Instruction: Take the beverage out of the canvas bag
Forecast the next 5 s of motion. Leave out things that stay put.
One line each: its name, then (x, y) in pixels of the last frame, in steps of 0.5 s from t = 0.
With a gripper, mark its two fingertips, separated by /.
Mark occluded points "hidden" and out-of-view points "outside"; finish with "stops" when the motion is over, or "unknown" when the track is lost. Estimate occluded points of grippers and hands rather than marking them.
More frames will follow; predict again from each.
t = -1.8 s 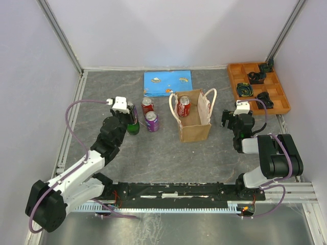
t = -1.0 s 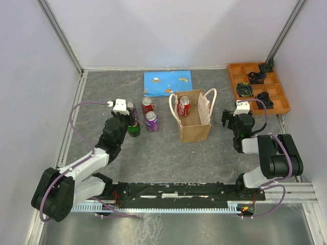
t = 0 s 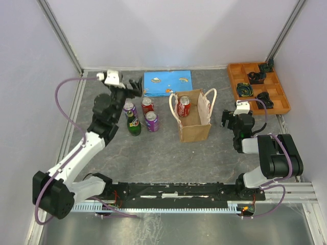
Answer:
robot's left gripper: (123, 74)/(141, 77) (180, 62)/(193, 71) (193, 88)/(201, 96) (188, 92)/(197, 100) (183, 95)/(193, 102) (182, 97)/(192, 104) (181, 97)/(191, 103) (180, 96)/(190, 103) (181, 98)/(190, 103) (180, 100)/(191, 107) (180, 101)/(190, 108)

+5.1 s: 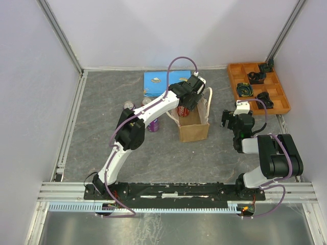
red cola can: (183, 106) (187, 109) (191, 92) hidden hidden hidden (148, 137) stops
robot's left gripper: (180, 101)/(190, 108) (182, 102)/(192, 109) (185, 84)/(197, 92) (156, 70)/(172, 78) (135, 112)/(148, 119) (141, 124)/(153, 130) (142, 129)/(154, 135) (141, 131)/(155, 137) (140, 121)/(157, 128) (103, 93)/(123, 91) (74, 97)/(92, 90)

